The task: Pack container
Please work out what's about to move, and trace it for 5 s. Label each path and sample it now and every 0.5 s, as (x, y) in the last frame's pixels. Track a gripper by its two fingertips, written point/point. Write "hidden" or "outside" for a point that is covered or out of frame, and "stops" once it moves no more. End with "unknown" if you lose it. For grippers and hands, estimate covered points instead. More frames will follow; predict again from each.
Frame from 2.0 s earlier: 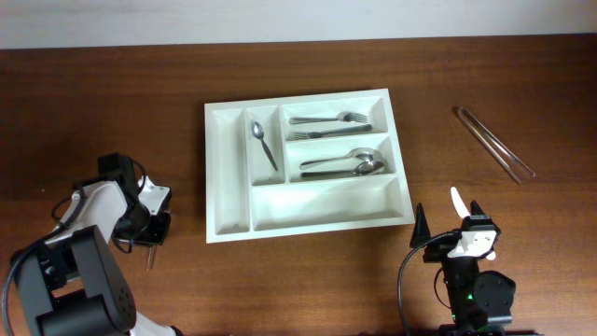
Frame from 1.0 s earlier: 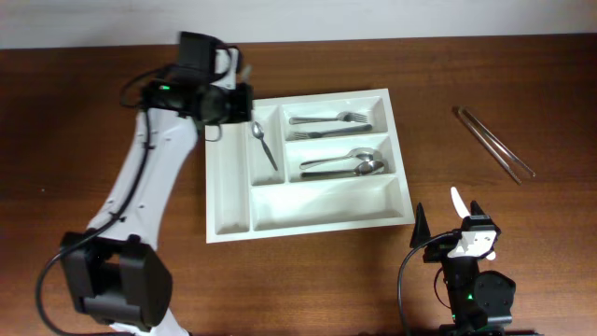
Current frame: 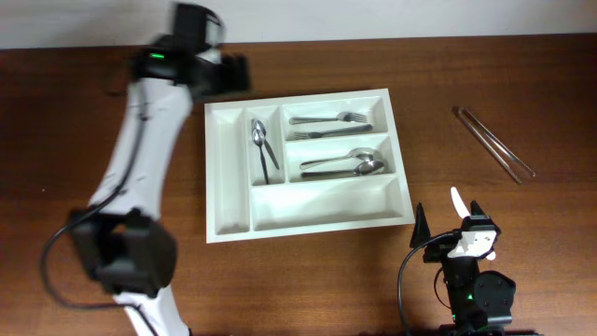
white plastic knife: (472, 223) (472, 223) (472, 223) (472, 223) (472, 223) (472, 223) (473, 222) (479, 214) (438, 185) (324, 142) (261, 151)
robot's left gripper: (198, 83)/(241, 74) (99, 83)/(147, 61) stops
robot's right gripper: (420, 204)/(470, 202) (423, 202)/(473, 200) (459, 182)/(518, 188) (463, 192)/(518, 198) (464, 213)/(513, 212) (450, 217)/(490, 213) (464, 226)/(489, 227) (475, 226)/(475, 226) (492, 165)/(494, 165) (325, 125)/(326, 125) (254, 155)/(255, 154)

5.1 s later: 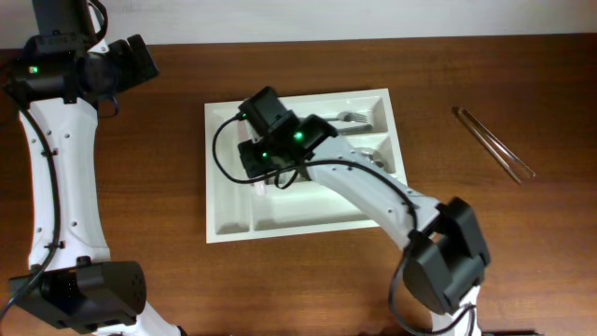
white plastic knife: (251, 155) (237, 159) (235, 167) (229, 174) stops
robot's right gripper: (250, 159)/(251, 159) (233, 157)/(234, 157) (236, 165)/(237, 165) (223, 164)/(246, 158) (394, 118)/(436, 114) (514, 130)/(545, 132) (508, 148)/(514, 147) (497, 147)/(506, 147) (484, 149)/(492, 148) (479, 148)/(488, 147) (476, 147)/(489, 146)

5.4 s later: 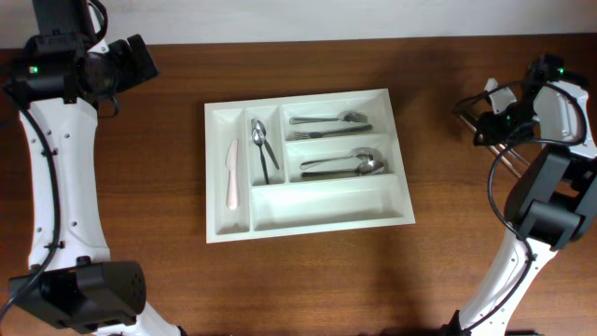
metal tongs: (495, 147) (495, 147) (495, 147) (496, 146) (486, 138) (418, 119) (339, 154) (331, 186) (334, 208) (333, 199) (333, 199)
robot's right gripper: (475, 140)/(488, 139) (480, 133)/(494, 130) (478, 140)/(489, 137) (478, 146)/(485, 144) (488, 119)/(488, 119) (393, 115)/(394, 114) (315, 158)/(315, 158) (326, 201)/(326, 201) (327, 212)/(330, 205) (318, 199)/(336, 171) (400, 80)/(444, 72)

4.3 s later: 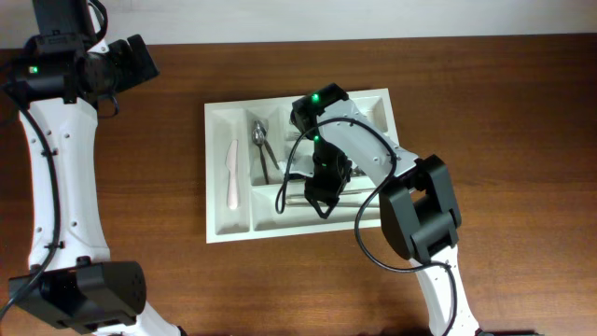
robot's right gripper: (324, 216)/(332, 199) (348, 117)/(383, 95) (437, 73)/(483, 76) (446, 72)/(492, 77) (460, 60)/(512, 63) (537, 127)/outside (522, 223)/outside (430, 202)/(489, 193) (416, 204)/(467, 197) stops

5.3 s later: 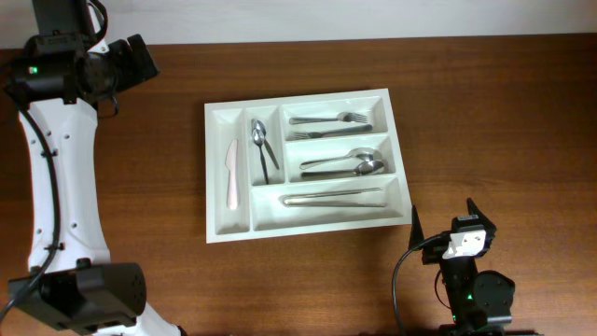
robot's left gripper: (99, 82)/(147, 60) (22, 139)/(107, 136) (36, 265)/(110, 253) (121, 226)/(173, 212) (141, 222)/(188, 210) (147, 224)/(193, 213) stops

